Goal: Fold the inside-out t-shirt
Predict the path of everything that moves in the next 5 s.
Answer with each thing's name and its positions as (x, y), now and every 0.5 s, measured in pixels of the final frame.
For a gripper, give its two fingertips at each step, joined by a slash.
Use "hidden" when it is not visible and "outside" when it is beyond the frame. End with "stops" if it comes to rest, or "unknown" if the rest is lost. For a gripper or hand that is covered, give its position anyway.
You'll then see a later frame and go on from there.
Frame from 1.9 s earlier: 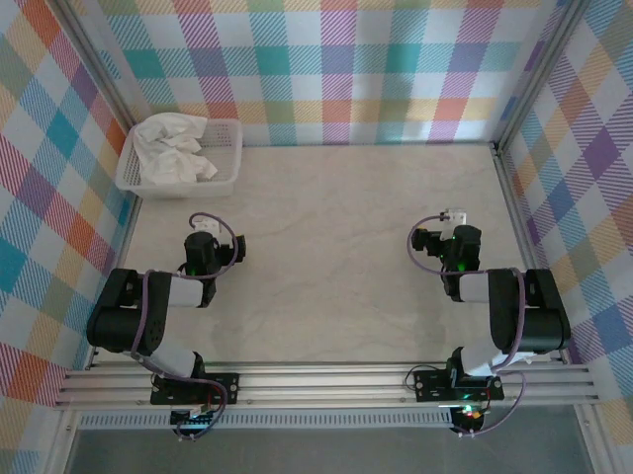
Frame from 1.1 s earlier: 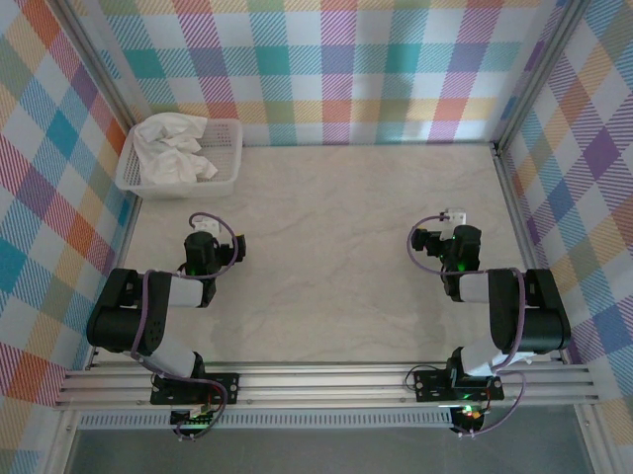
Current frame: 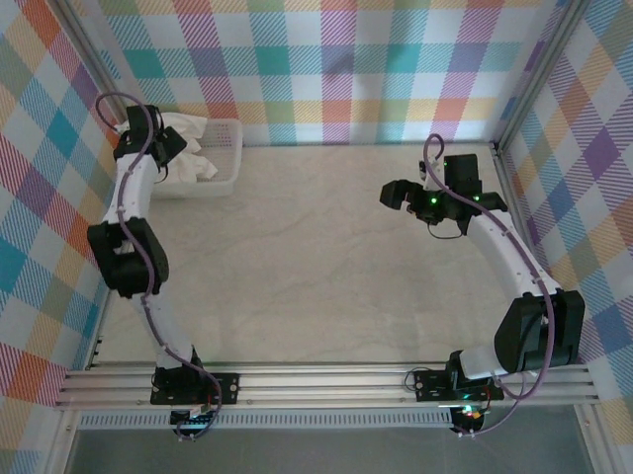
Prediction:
white t-shirt: (172, 150) (172, 150) (173, 150) (176, 126) (297, 198) (316, 272) (317, 271) (318, 270) (318, 269) (313, 246) (308, 224)
robot's left gripper: (146, 166)/(172, 143) (159, 170)/(185, 154) (174, 165)/(174, 165) (159, 61)/(160, 60) (233, 86)/(233, 86) (238, 204)/(254, 197) (309, 251)/(327, 258) (323, 241)/(338, 264) (324, 218)/(324, 218) (276, 204)/(277, 204) (212, 173)/(214, 173)
robot's right gripper: (382, 197)/(407, 208) (381, 200)/(405, 211) (382, 181)/(406, 193) (385, 182)/(410, 194) (388, 183)/(413, 196) (367, 230)/(395, 239) (366, 282)/(366, 282) (344, 227)/(344, 227) (361, 233)/(380, 235) (352, 303)/(365, 301) (411, 225)/(411, 225)

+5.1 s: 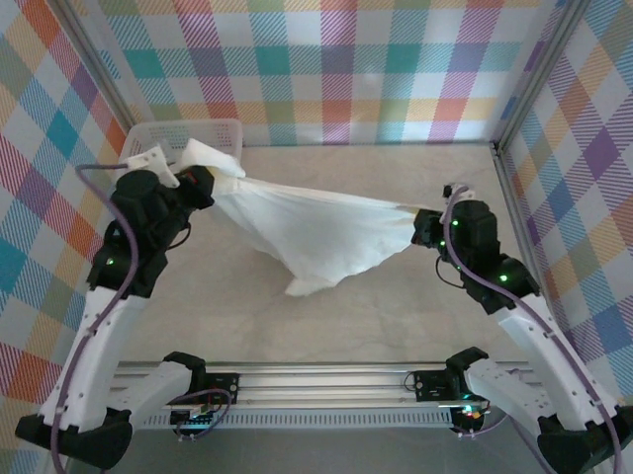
white t-shirt: (307, 219) (316, 211) (317, 279) (320, 295) (322, 293) (321, 292) (319, 217) (325, 185) (336, 215) (343, 236) (346, 246)
robot's left gripper: (202, 166)/(203, 166) (199, 137)/(200, 137) (341, 191)/(342, 191) (298, 179)/(320, 180) (243, 248)/(269, 239) (261, 243)/(262, 242) (225, 145)/(226, 145) (177, 131)/(178, 131) (180, 117)/(180, 117) (247, 154)/(266, 152) (321, 192)/(340, 214)
robot's right gripper: (422, 212)/(422, 212) (451, 171)/(451, 171) (413, 262)/(438, 275) (400, 226)/(427, 238) (393, 274)/(413, 285) (399, 277)/(399, 277) (438, 169)/(438, 169) (489, 127)/(489, 127) (503, 99)/(504, 99) (415, 135)/(435, 136) (407, 214)/(425, 220)

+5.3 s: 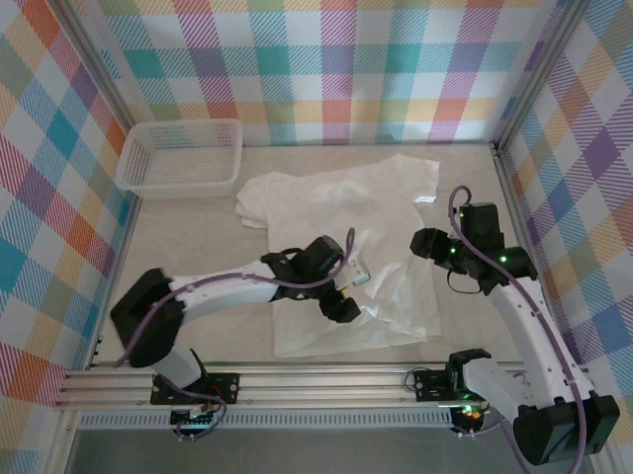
robot's left gripper: (346, 289)/(356, 309) (356, 306)/(360, 314) (358, 287)/(358, 287) (357, 257)/(358, 258) (346, 261)/(360, 281) (342, 255)/(367, 273) (344, 239)/(344, 239) (347, 241)/(348, 241) (344, 236)/(344, 236) (341, 236)/(342, 236) (331, 237)/(332, 237)
robot's right gripper: (416, 243)/(437, 251) (419, 240)/(440, 250) (411, 244)/(433, 250) (355, 283)/(375, 269) (382, 252)/(383, 251) (383, 248)/(384, 248) (368, 269)/(379, 259) (340, 281)/(340, 281) (337, 265)/(342, 257) (330, 273)/(351, 251) (398, 233)/(398, 233)

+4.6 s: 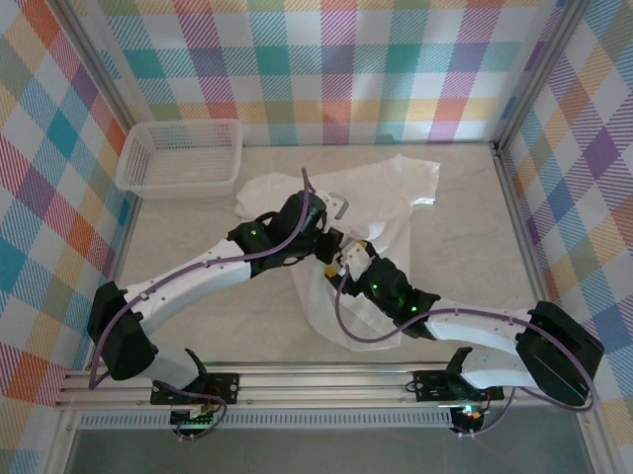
white t-shirt: (346, 241) (346, 241) (346, 241) (345, 241) (345, 240) (345, 239) (352, 234) (359, 229) (365, 224) (368, 219) (371, 214)
robot's left gripper: (340, 236)/(340, 236) (330, 243)/(331, 243) (337, 249)/(361, 272) (354, 251)/(354, 251) (359, 239)/(359, 239) (357, 234)/(357, 234) (373, 213)/(373, 213) (394, 182)/(395, 182) (401, 187)/(401, 187) (386, 173)/(387, 174) (415, 170)/(416, 170)
robot's right gripper: (331, 265)/(353, 246) (391, 233)/(392, 233) (371, 240)/(371, 240) (381, 238)/(382, 238) (349, 280)/(353, 275) (349, 260)/(350, 260) (360, 227)/(360, 227) (337, 228)/(337, 228) (332, 229)/(332, 229) (347, 203)/(347, 203) (350, 219)/(350, 219)

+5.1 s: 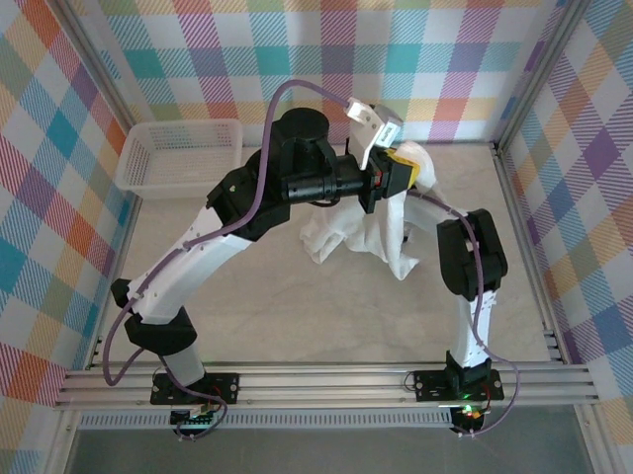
white t-shirt: (372, 213) (371, 210) (371, 207) (371, 216) (352, 243) (349, 246) (341, 253) (328, 258) (326, 262) (339, 253) (333, 255)
robot's left gripper: (419, 167)/(419, 168) (418, 166)/(419, 167) (307, 119)/(308, 119) (286, 212)/(286, 212) (268, 208)/(294, 200) (328, 211)/(343, 212) (297, 229)/(297, 229) (261, 245)/(282, 243) (283, 224)/(314, 222) (298, 240)/(300, 240) (281, 240)/(288, 239)
robot's right gripper: (355, 230)/(357, 230) (359, 258)/(385, 250) (362, 264)/(362, 264) (365, 197)/(365, 197) (373, 181)/(373, 181) (363, 184)/(364, 184) (355, 207)/(357, 207) (357, 211)/(375, 214) (343, 230)/(343, 230) (391, 194)/(392, 194) (394, 224)/(396, 225)

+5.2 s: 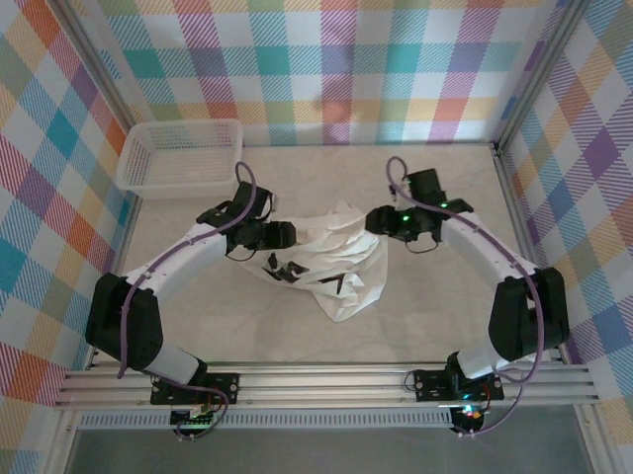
robot's left gripper: (271, 240)/(292, 238) (307, 234)/(329, 236) (306, 199)/(306, 199) (295, 235)/(295, 235) (278, 205)/(279, 205) (263, 198)/(282, 196) (314, 215)/(331, 223) (328, 212)/(329, 212) (331, 220)/(332, 220) (330, 220)/(330, 220) (299, 212)/(308, 211)
robot's right gripper: (367, 226)/(383, 230) (362, 232)/(362, 232) (377, 267)/(380, 268) (324, 244)/(342, 231) (333, 239)/(333, 239) (342, 202)/(342, 202) (340, 199)/(341, 199) (361, 200)/(362, 200) (369, 226)/(381, 225) (341, 240)/(350, 245) (351, 201)/(351, 201)

